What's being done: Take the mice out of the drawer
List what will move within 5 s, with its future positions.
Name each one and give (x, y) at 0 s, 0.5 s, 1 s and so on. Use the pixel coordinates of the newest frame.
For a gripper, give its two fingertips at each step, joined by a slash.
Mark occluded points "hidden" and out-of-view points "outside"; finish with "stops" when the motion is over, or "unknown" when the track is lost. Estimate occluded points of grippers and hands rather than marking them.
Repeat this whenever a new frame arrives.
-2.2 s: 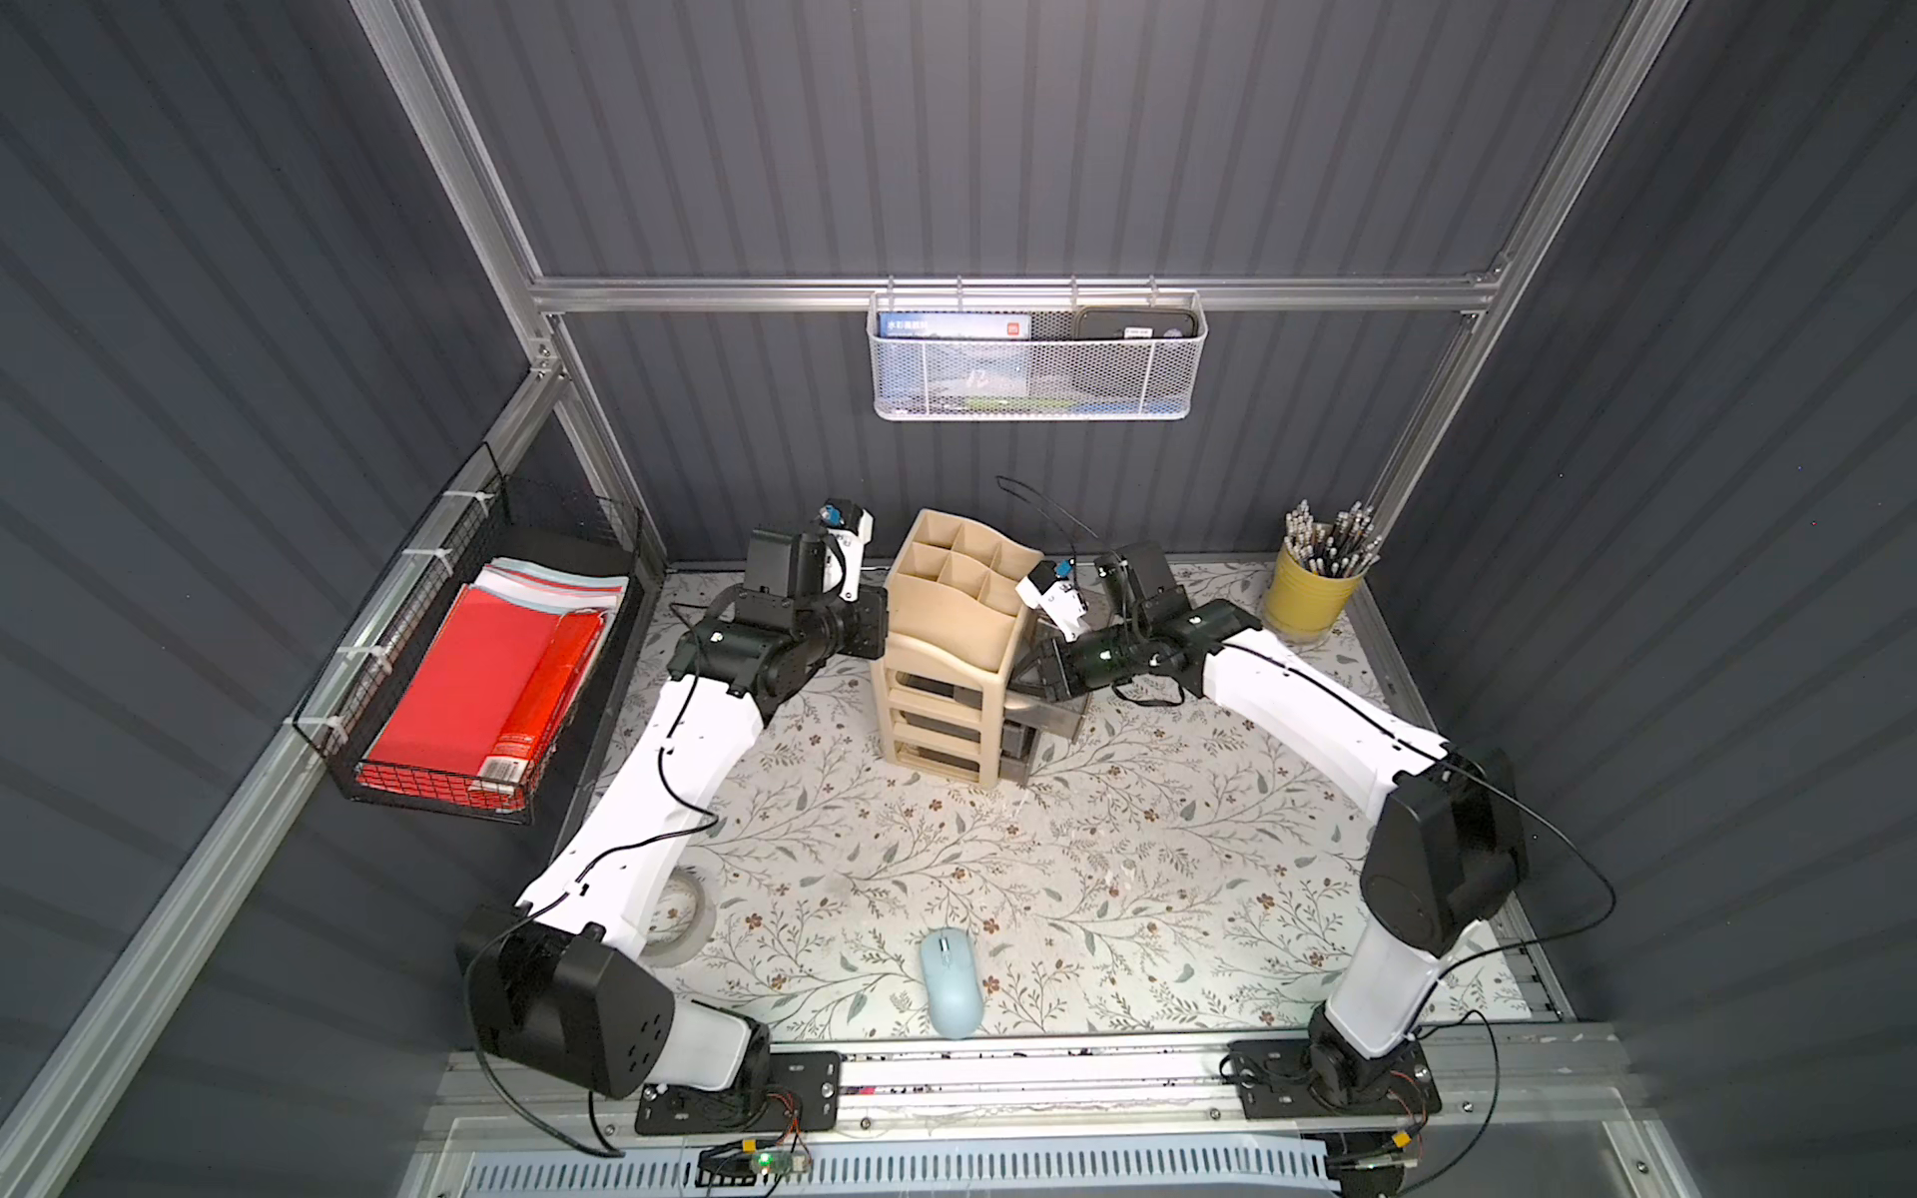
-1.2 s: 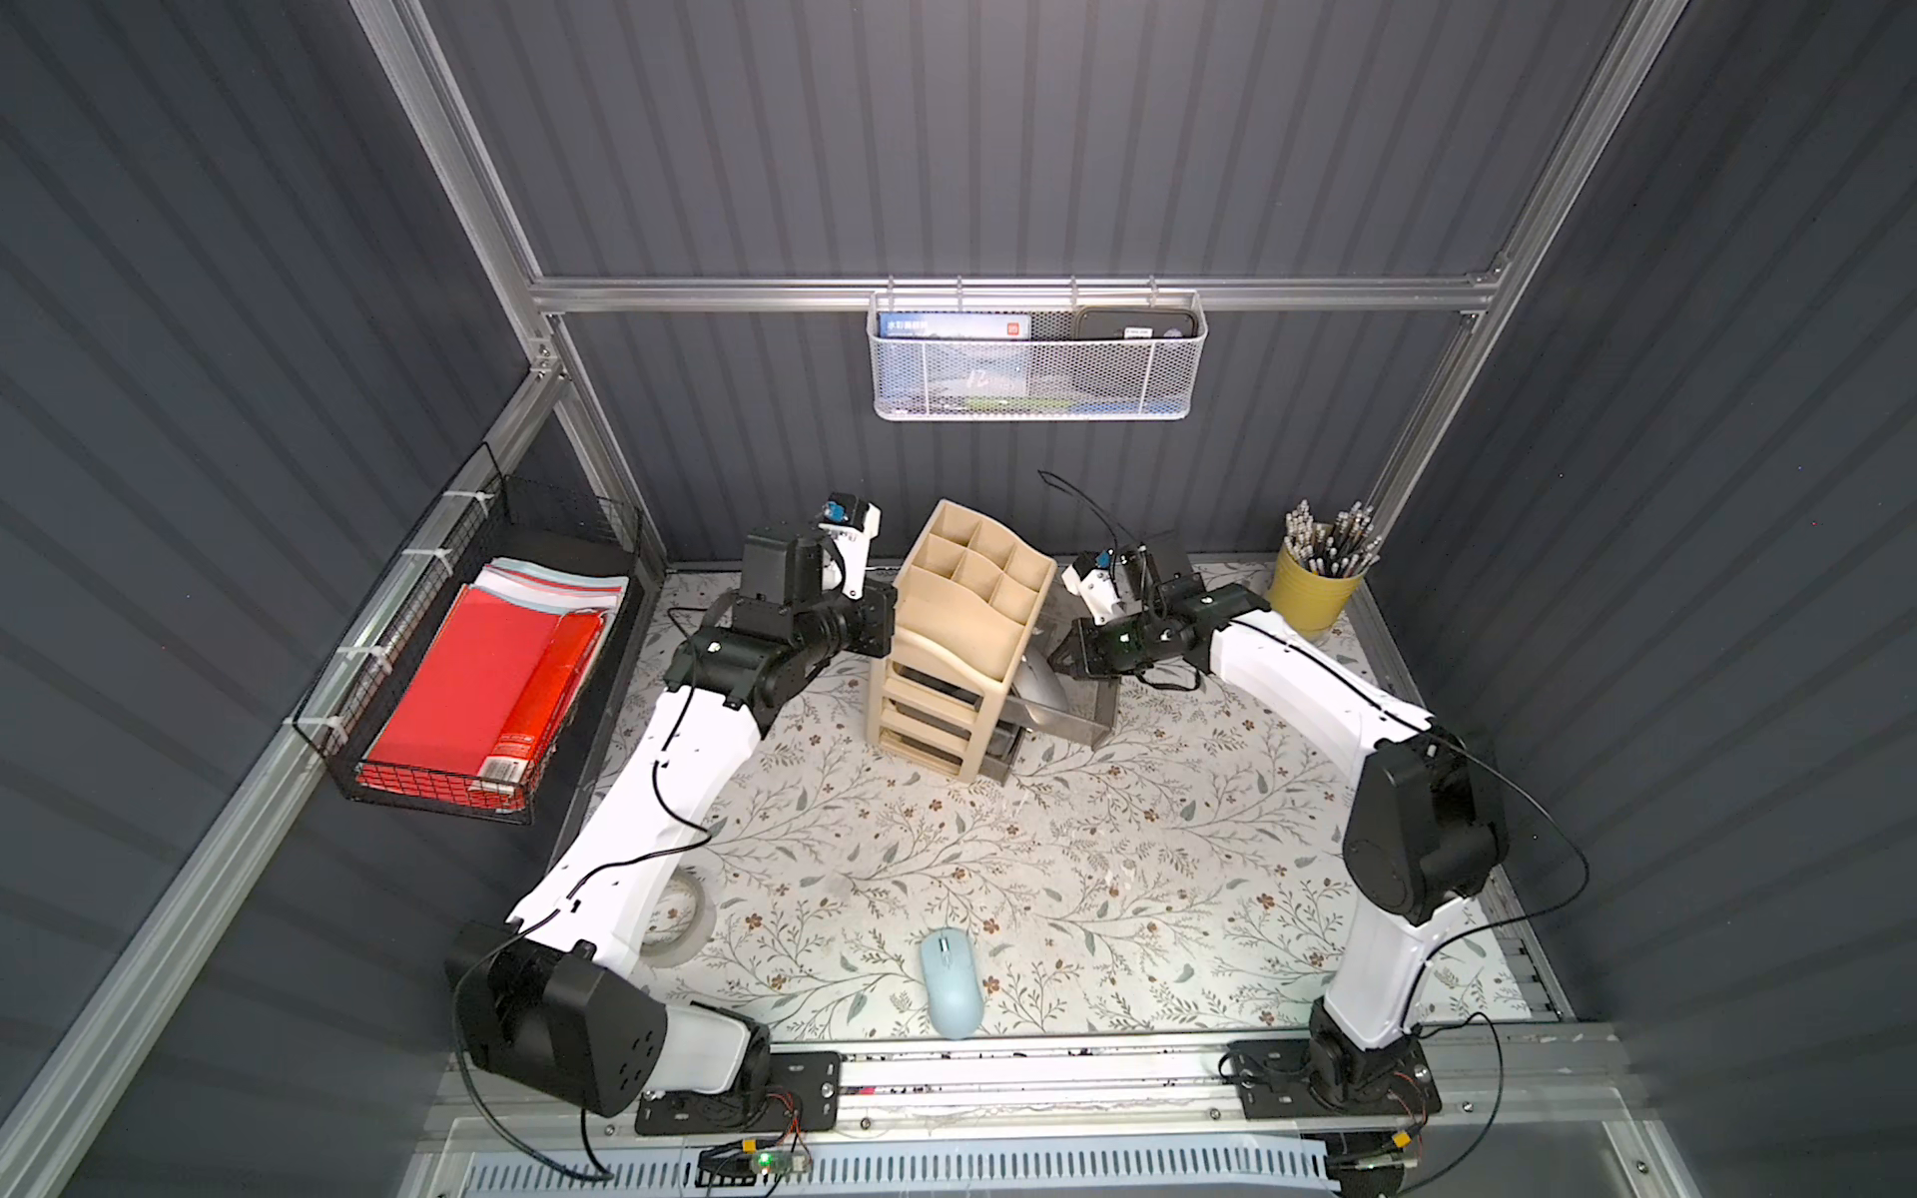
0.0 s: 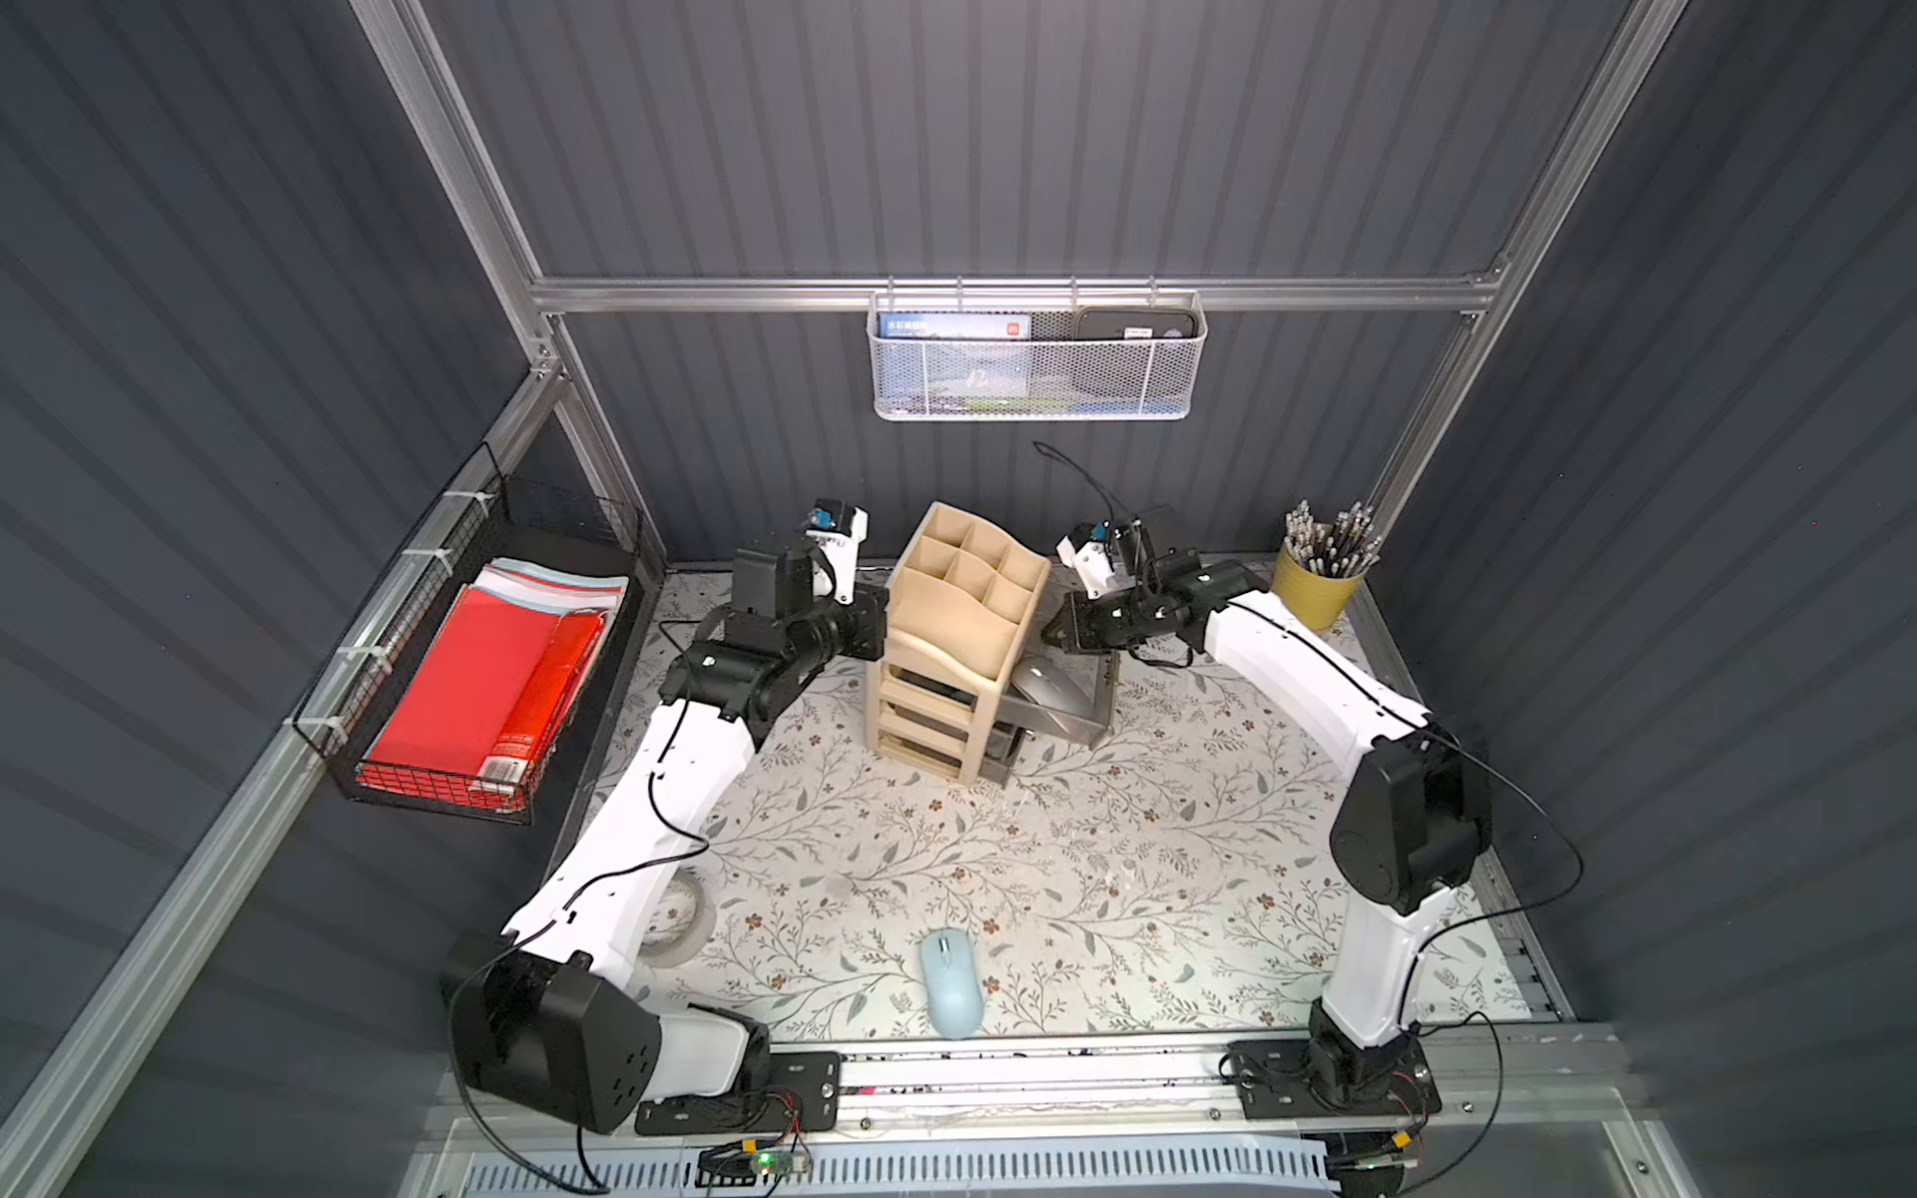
beige desk organizer: (955, 644) (938, 647) (935, 647) (927, 652) stops
translucent grey drawer: (1063, 659) (1042, 644) (1042, 644) (1031, 663) (1020, 681) (1015, 689) stops
silver mouse: (1045, 683) (1039, 665) (1039, 665) (1026, 684) (1012, 702) (1006, 710) hidden hidden (1003, 707) stops
robot's left gripper: (884, 598)/(889, 599) (822, 605)/(874, 604) (817, 553)/(896, 553) (946, 578)/(1012, 609) (979, 550)/(1027, 611) (986, 534)/(1036, 588) (1082, 648)/(1137, 695) (1070, 600)/(1118, 628) (775, 517)/(862, 502) (718, 528)/(797, 509) (738, 548)/(813, 531)
robot's right gripper: (1042, 637)/(1044, 637) (1118, 581)/(1119, 581) (1130, 613)/(1132, 614) (1091, 554)/(1092, 555) (1065, 616)/(1066, 616) (1077, 654)/(1078, 655) (1084, 673)/(1085, 673) (1082, 679)/(1100, 685) (1030, 606)/(1079, 589) (982, 698)/(1029, 664) (968, 720)/(1014, 678)

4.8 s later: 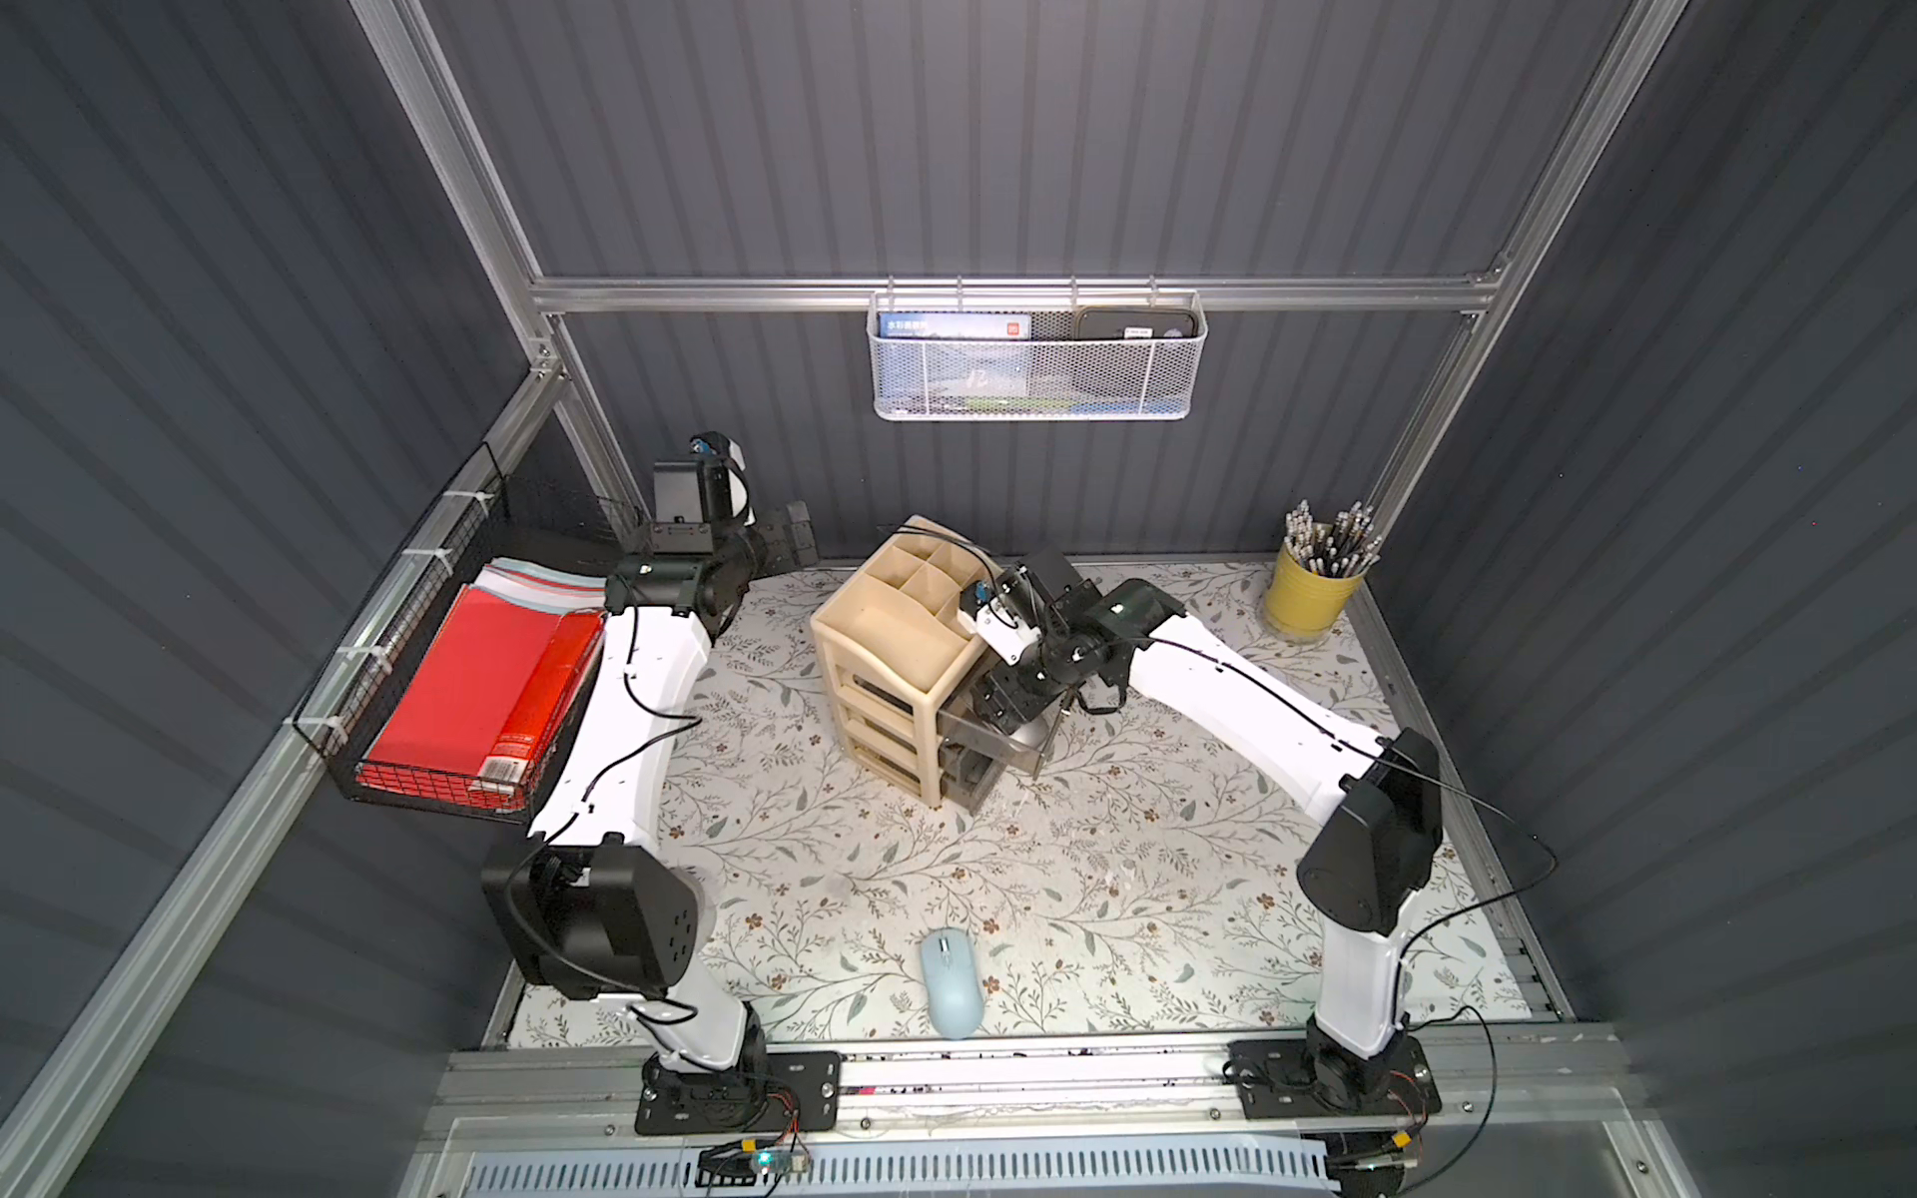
silver mouse: (1003, 707) (1012, 713) (1018, 716) (1036, 682) (1082, 759) (1072, 924) (1037, 982) (1006, 976) stops
robot's left gripper: (733, 541)/(809, 524) (742, 545)/(817, 529) (756, 573)/(828, 558) (758, 568)/(829, 553) (759, 566)/(831, 554) (760, 564)/(831, 553) (757, 562)/(829, 551) (757, 564)/(829, 553) stops
robot's right gripper: (977, 714)/(1024, 675) (967, 711)/(1005, 676) (971, 707)/(1002, 678) (979, 675)/(1014, 646) (1055, 665)/(1099, 641) (1034, 939)/(1076, 915) (979, 956)/(1022, 938) (970, 940)/(1024, 922) (924, 891)/(995, 850) (1205, 627)/(1282, 654) (1069, 706)/(1136, 716)

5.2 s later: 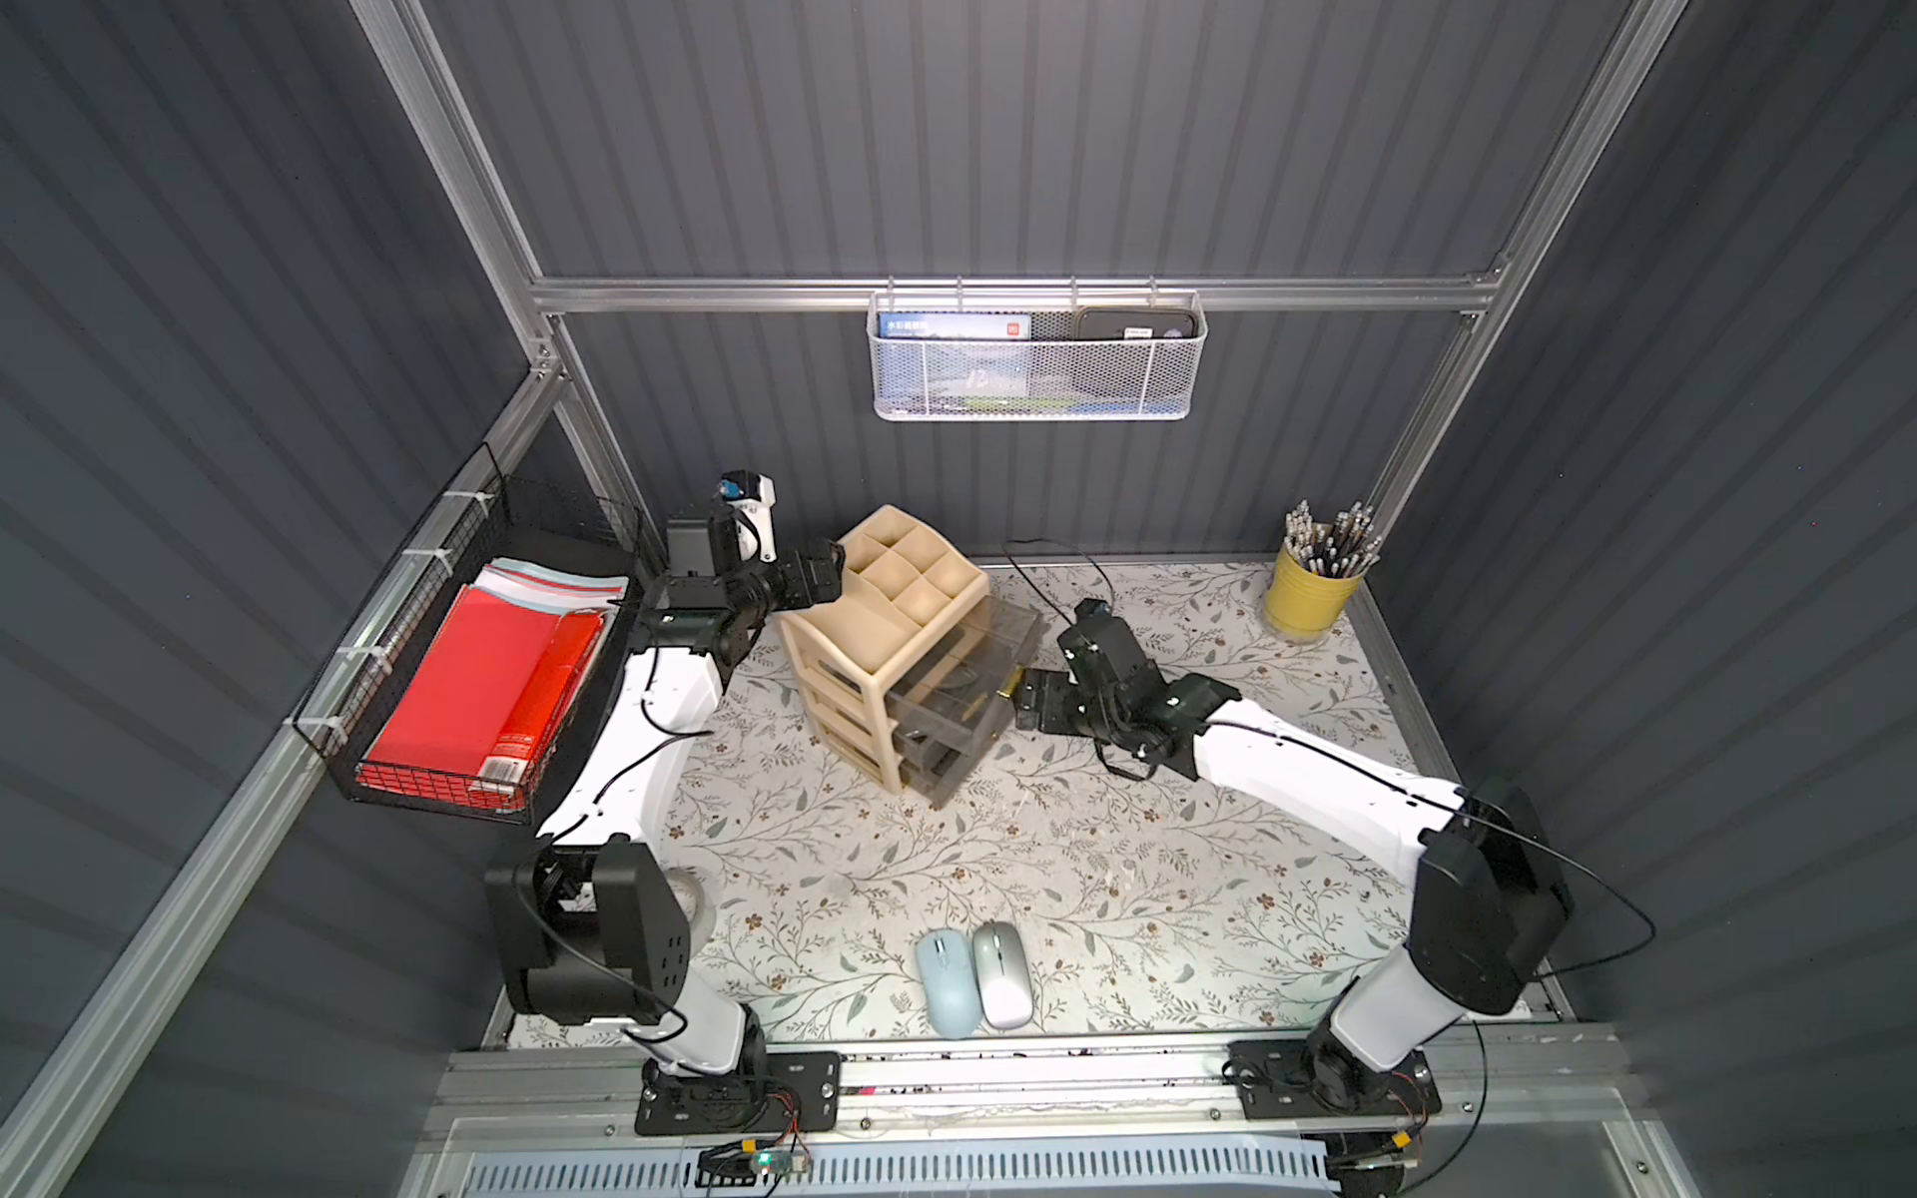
beige desk organizer: (887, 647) (889, 636) (940, 624) (960, 623) (978, 623) (971, 626) (962, 629) (962, 629) (958, 635) (954, 652) (984, 687)
translucent grey drawer: (968, 674) (965, 654) (962, 633) (979, 633) (998, 635) (989, 637) (977, 638) (977, 638) (973, 643) (969, 659) (999, 696)
translucent grey drawer: (908, 686) (905, 672) (952, 665) (995, 683) (1037, 702) (1053, 697) (1057, 689) (1057, 689) (1056, 691) (1058, 703) (1086, 756)
dark grey mouse: hidden hidden hidden hidden (1072, 686) (1072, 674) (1072, 665) (1072, 665) (1070, 666) (1071, 676) (1104, 730)
dark grey mouse: hidden hidden hidden hidden (1039, 728) (1046, 720) (1051, 713) (1051, 712) (1051, 712) (1054, 725) (1074, 784)
robot's left gripper: (776, 560)/(845, 552) (810, 558)/(878, 556) (883, 555)/(947, 556) (924, 547)/(988, 554) (927, 589)/(983, 590) (889, 578)/(915, 576) (883, 578)/(892, 578) (872, 557)/(903, 559) (898, 558)/(904, 559) (886, 592)/(891, 593) (927, 614)/(931, 616)
robot's right gripper: (1014, 693)/(1080, 699) (1001, 674)/(1065, 685) (976, 660)/(1040, 670) (985, 700)/(1052, 705) (1063, 644)/(1127, 659) (1081, 667)/(1145, 683) (1084, 678)/(1148, 692) (1094, 676)/(1160, 688) (1120, 660)/(1185, 671) (1129, 654)/(1192, 664) (1126, 643)/(1189, 652)

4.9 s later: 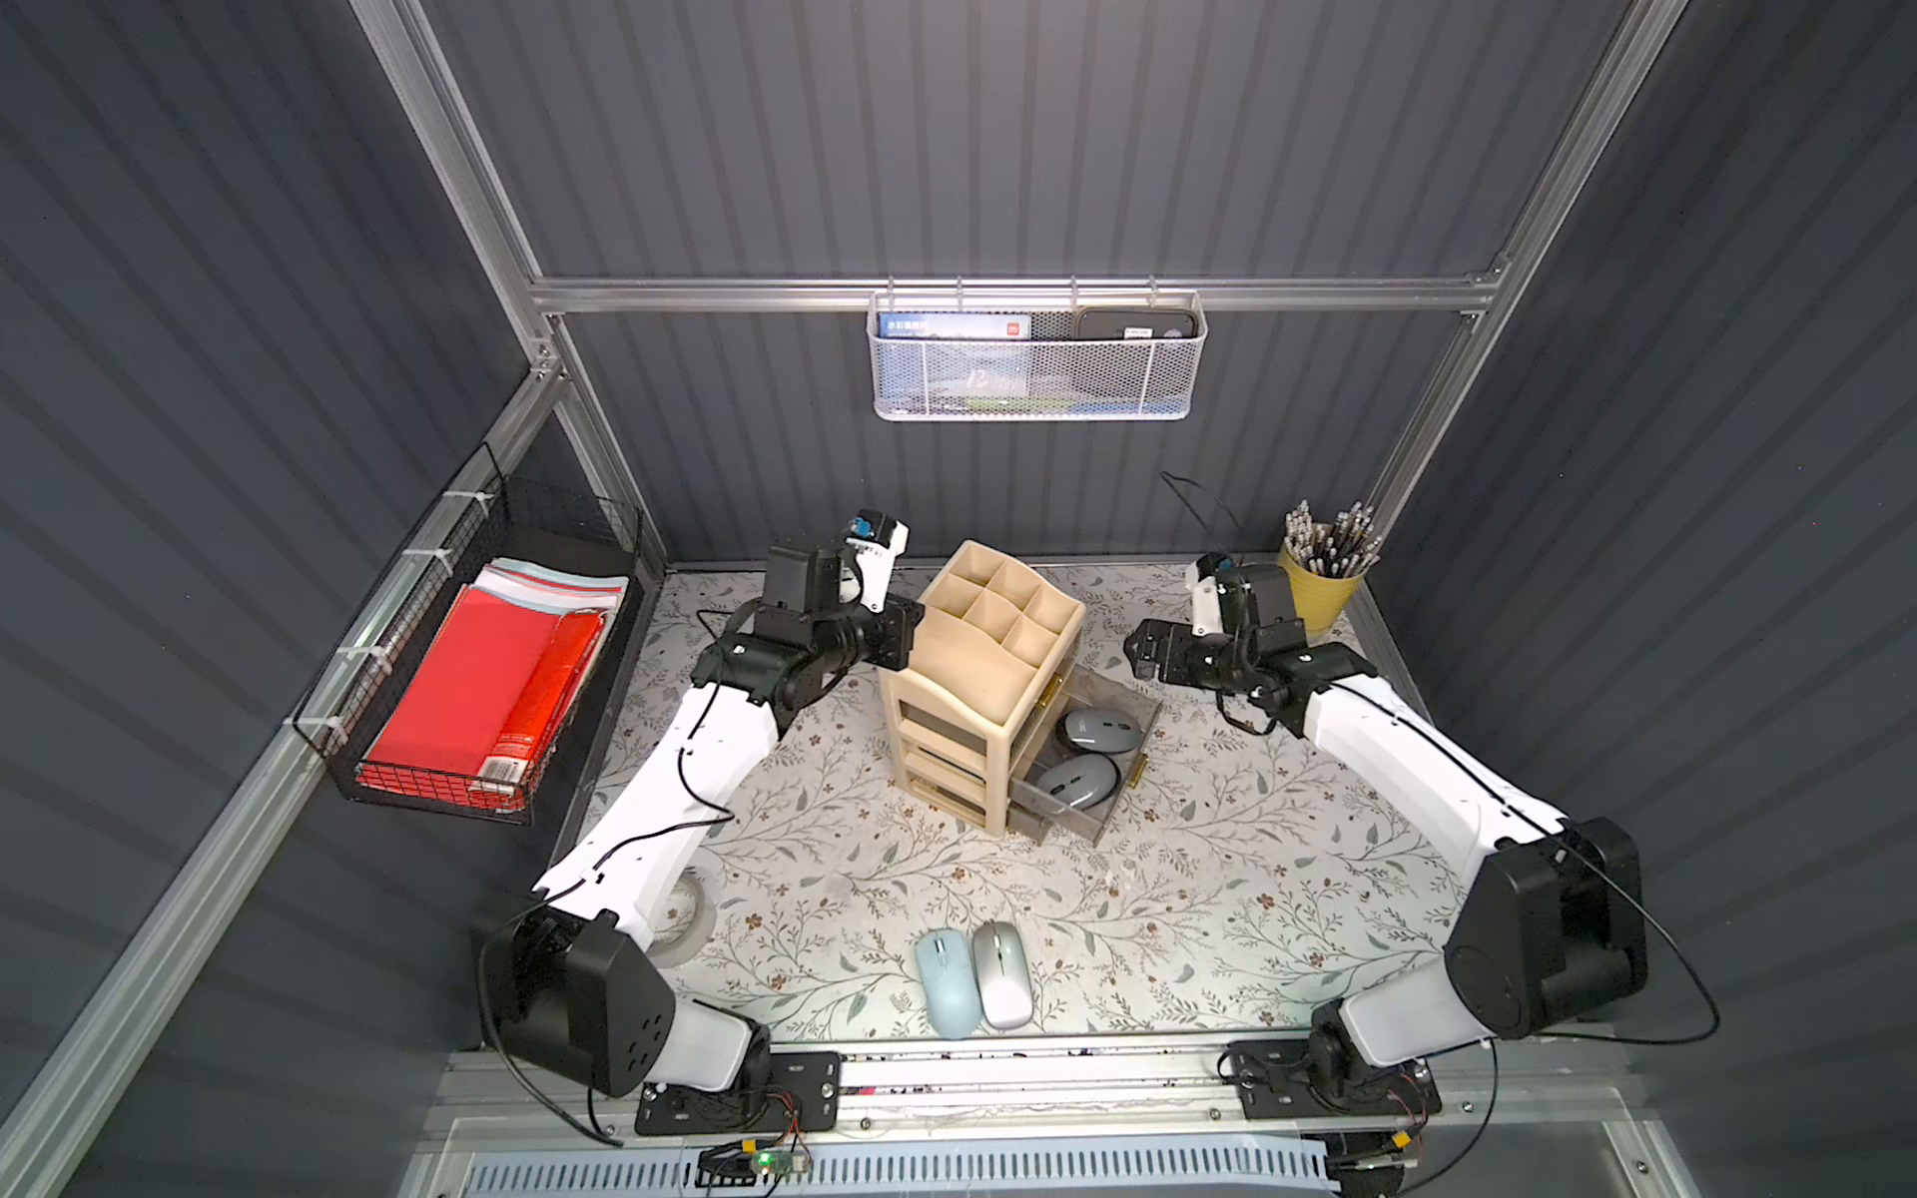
beige desk organizer: (982, 686) (997, 695) (979, 680) (961, 667) (949, 662) (948, 661) (944, 659) (938, 659) stops
translucent grey drawer: (997, 695) (1012, 704) (995, 689) (976, 673) (962, 668) (961, 667) (955, 665) stops
translucent grey drawer: (1084, 755) (1099, 767) (1081, 743) (1068, 719) (1060, 707) (1059, 707) (1051, 707) stops
dark grey mouse: (1102, 728) (1117, 743) (1096, 710) (1079, 689) (1069, 680) (1069, 680) hidden hidden hidden hidden (1051, 677)
dark grey mouse: (1072, 782) (1084, 797) (1078, 761) (1067, 737) (1057, 728) (1056, 728) (1048, 728) (1042, 725) (1042, 725) hidden (1033, 728)
robot's left gripper: (920, 613)/(925, 614) (934, 616)/(939, 618) (908, 609)/(913, 610) (888, 598)/(893, 599) (834, 542)/(899, 553) (1045, 566)/(1096, 617) (1071, 651)/(1108, 696) (1065, 652)/(1101, 693) (1083, 632)/(1112, 679) (1072, 683)/(1091, 735) (1071, 616)/(1111, 688)
robot's right gripper: (1126, 645)/(1190, 654) (1130, 644)/(1195, 653) (1087, 687)/(1153, 678) (1098, 705)/(1162, 690) (1131, 689)/(1199, 684) (1173, 694)/(1236, 708) (1156, 713)/(1214, 730) (1129, 725)/(1173, 748) stops

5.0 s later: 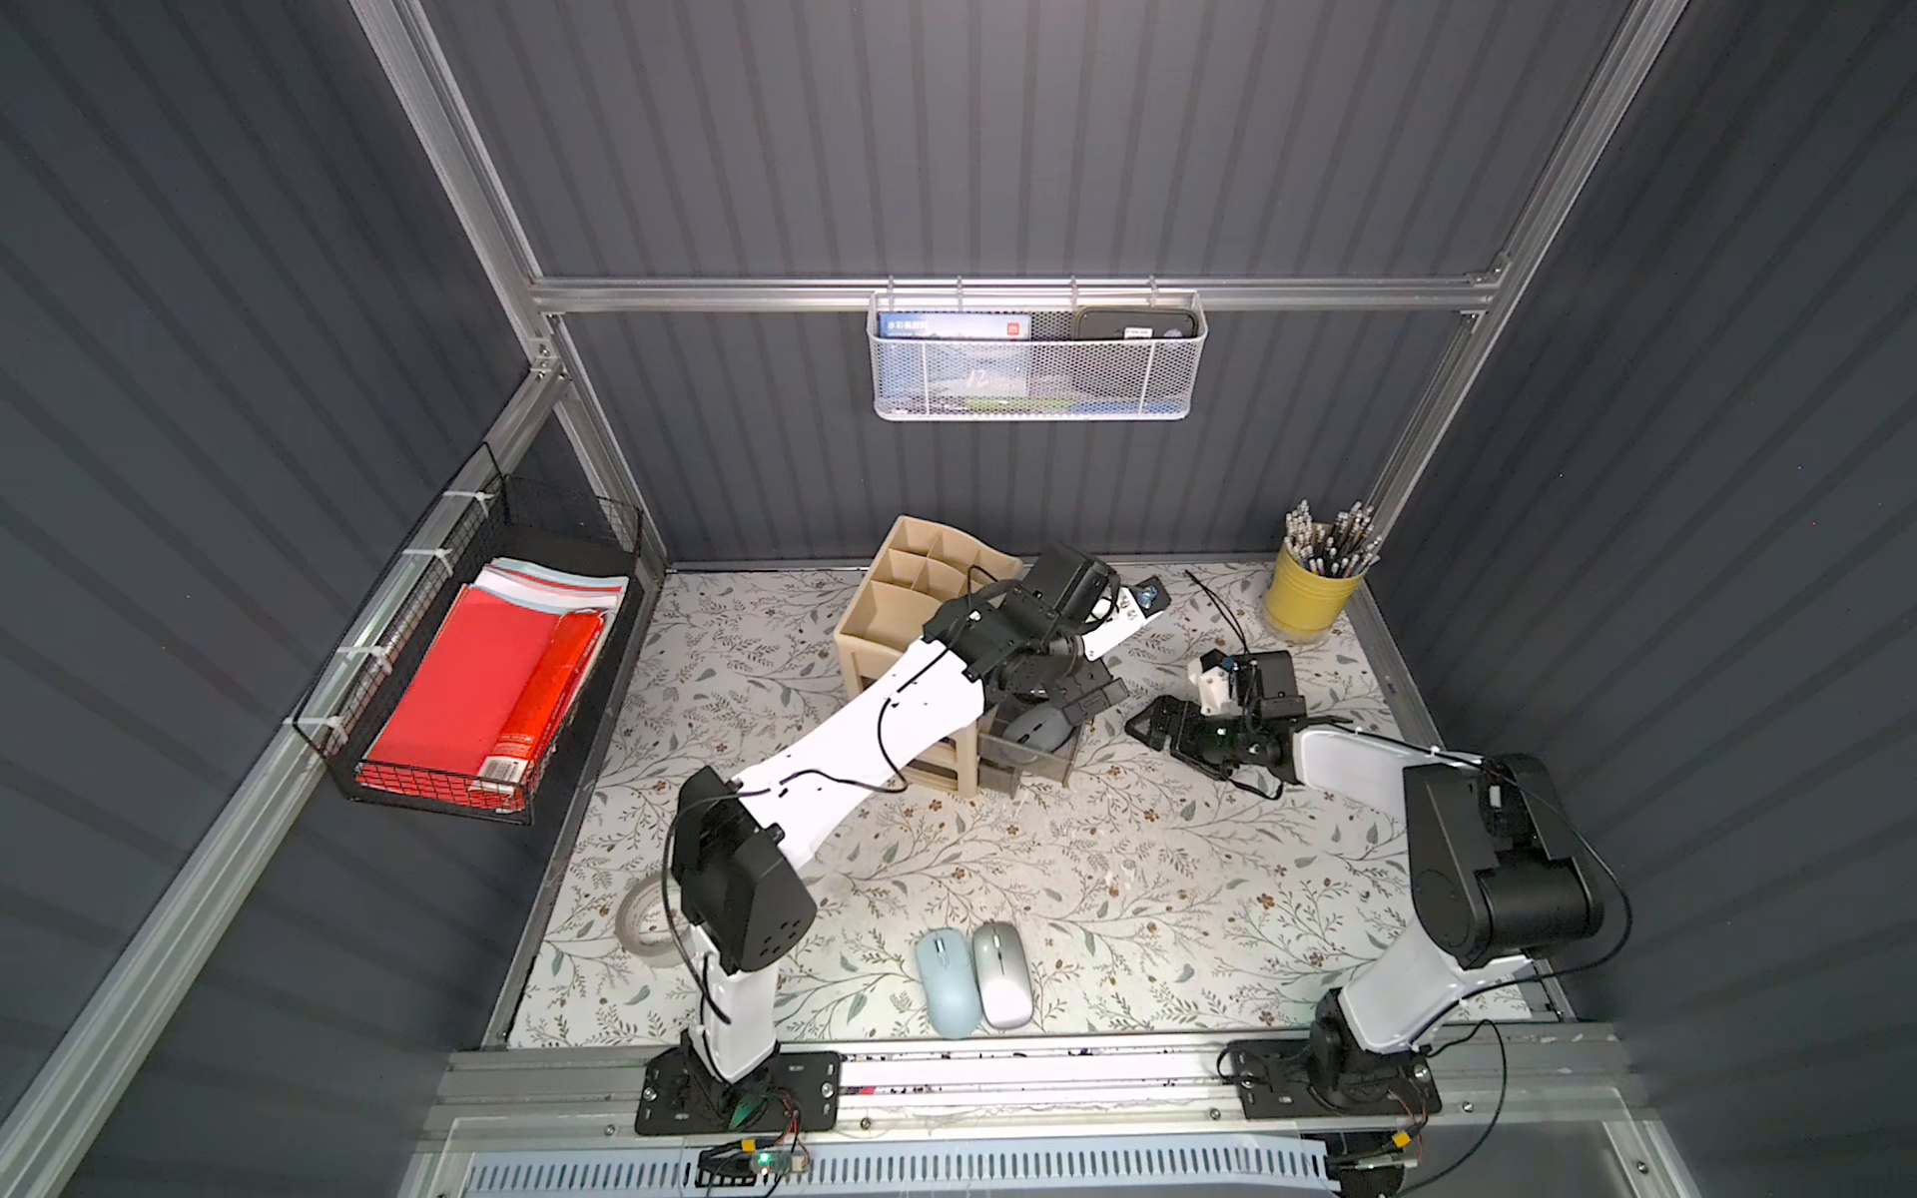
robot's left gripper: (1071, 616)/(1111, 688) (1044, 652)/(1085, 727) (1078, 597)/(1131, 672) (910, 441)/(1014, 454) (891, 352)/(993, 359) (1092, 602)/(1115, 646) (1080, 668)/(1100, 730) (1094, 693)/(1115, 749) (985, 535)/(1058, 601) (789, 476)/(887, 495) (754, 503)/(827, 499)
robot's right gripper: (1127, 727)/(1171, 749) (1129, 733)/(1175, 755) (1132, 733)/(1178, 755) (1133, 736)/(1180, 758) (1133, 737)/(1181, 759) (1132, 740)/(1179, 762) (1131, 741)/(1178, 762) (1130, 743)/(1178, 763) (1131, 741)/(1181, 762) (1106, 634)/(1172, 637) (1087, 644)/(1154, 636)

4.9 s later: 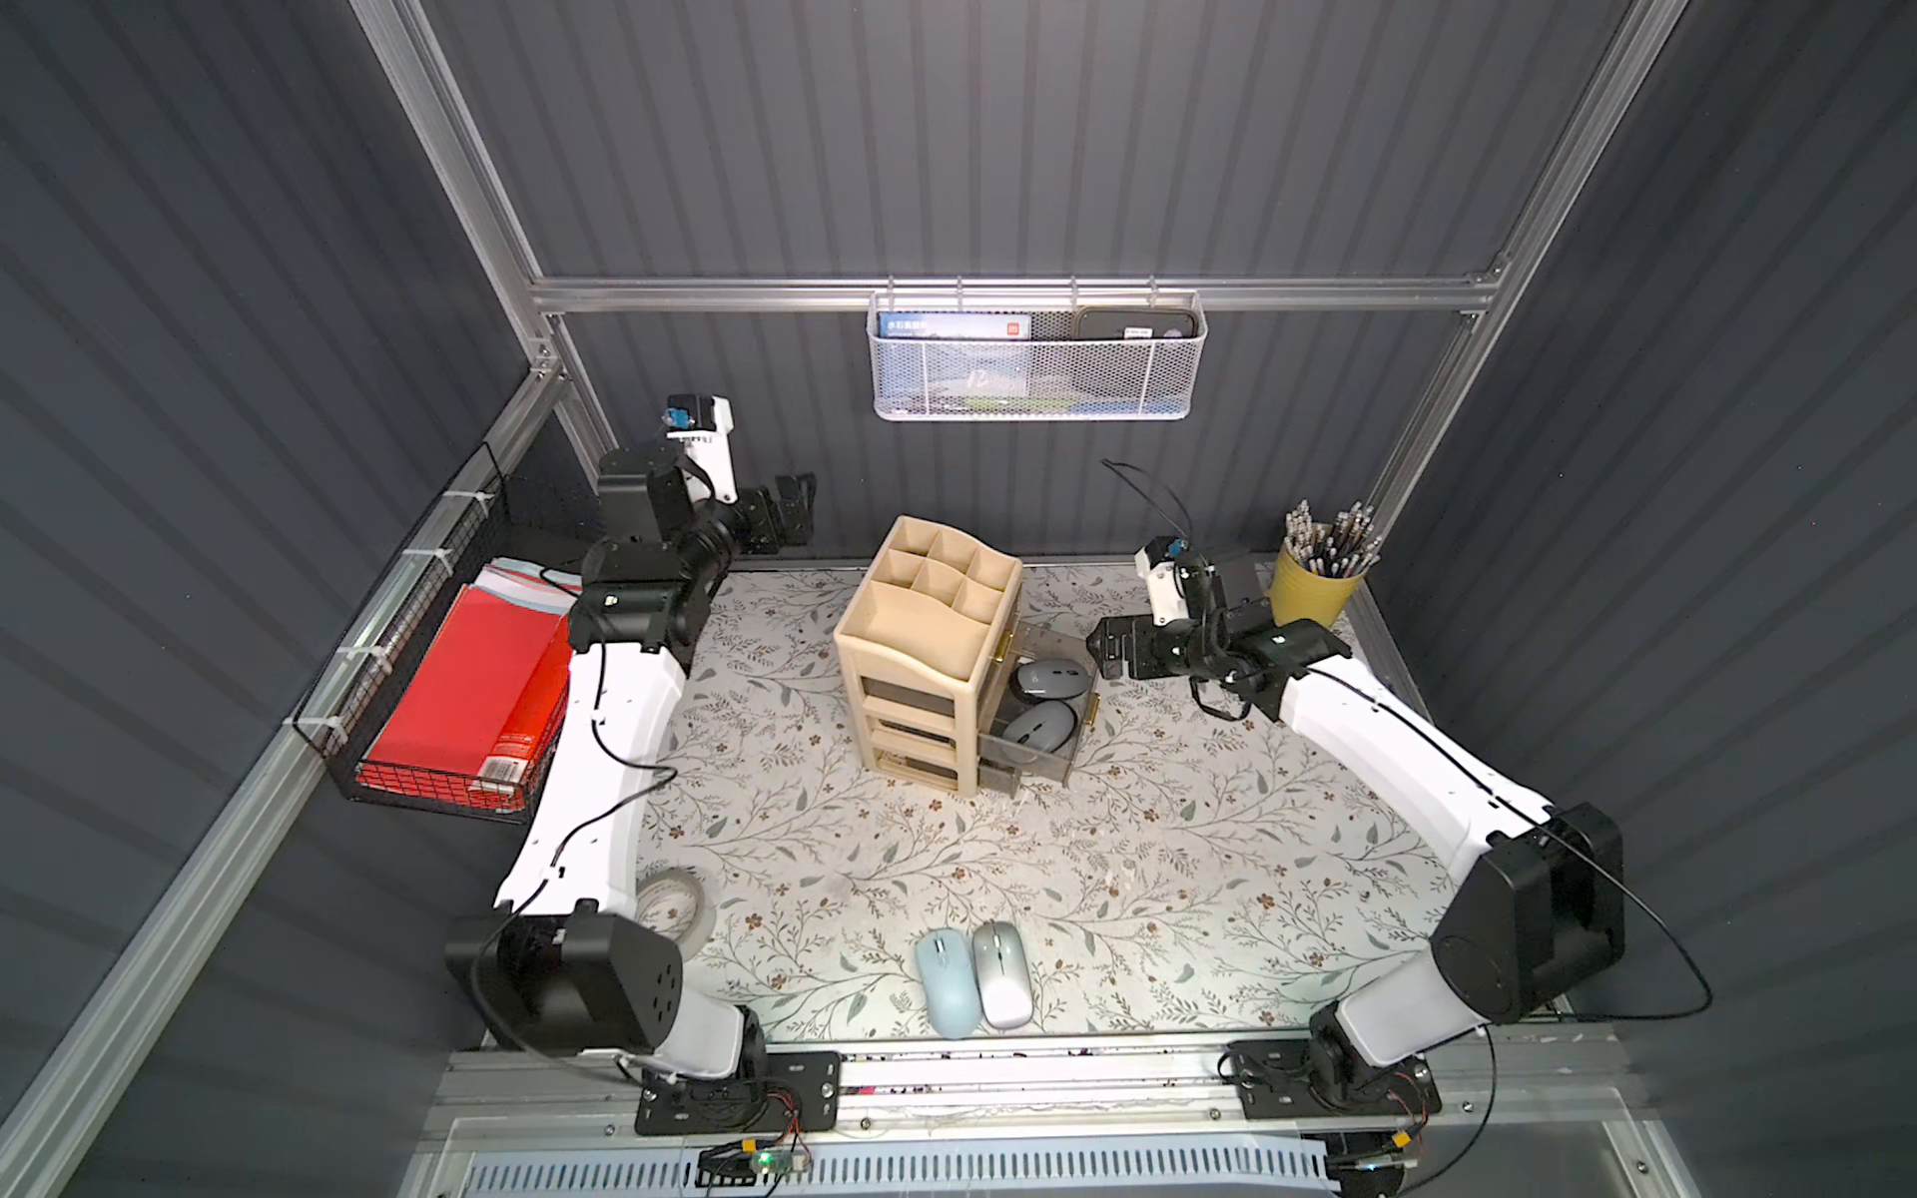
translucent grey drawer: (1039, 704) (1039, 704) (1039, 704) (1039, 704) (1036, 704) (1035, 703) (1030, 696) (1025, 690) (1021, 686) stops
dark grey mouse: (1051, 677) (1051, 677) (1051, 677) (1051, 677) (1048, 680) (1044, 679) (1038, 672) (1031, 666) (1027, 662) (1020, 657) (1014, 651)
robot's left gripper: (738, 482)/(817, 479) (767, 557)/(837, 560) (847, 582)/(899, 598) (850, 584)/(876, 590) (860, 587)/(869, 589) (861, 587)/(870, 589) (851, 588)/(861, 590) (849, 587)/(860, 589) stops
robot's right gripper: (1089, 643)/(1157, 636) (1068, 645)/(1135, 634) (1056, 657)/(1121, 643) (1043, 645)/(1105, 631) (1037, 665)/(1074, 647) (1026, 697)/(1070, 656) (1018, 690)/(1053, 644) (1004, 692)/(1041, 649) (1013, 670)/(1029, 653) stops

